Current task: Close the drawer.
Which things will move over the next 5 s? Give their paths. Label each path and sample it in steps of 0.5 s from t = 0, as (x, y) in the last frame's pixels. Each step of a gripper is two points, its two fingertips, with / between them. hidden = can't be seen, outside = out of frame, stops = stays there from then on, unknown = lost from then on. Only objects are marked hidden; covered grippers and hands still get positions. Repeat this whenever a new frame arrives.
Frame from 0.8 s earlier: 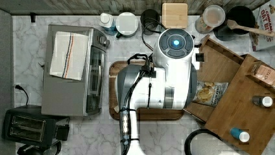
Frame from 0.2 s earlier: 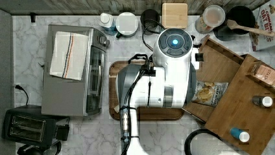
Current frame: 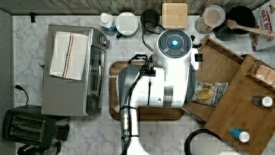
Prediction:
wooden drawer: (208, 80) (208, 80) (208, 80) (208, 80) (208, 80) (213, 84) (218, 87) (223, 90) (229, 93) (234, 97) (240, 101)
bag of potato chips: (208, 92) (208, 92) (208, 92) (208, 92) (208, 92) (212, 95) (217, 98) (221, 100) hidden hidden hidden
gripper: (165, 72)/(162, 69) (164, 66)/(161, 63) (162, 57)/(160, 55) (162, 63)/(160, 61) (165, 61)/(163, 59) (169, 63)/(167, 61) (180, 66)/(177, 64) (191, 71)/(187, 70) (206, 80)/(203, 78) (212, 83)/(209, 82) (212, 83)/(209, 82)

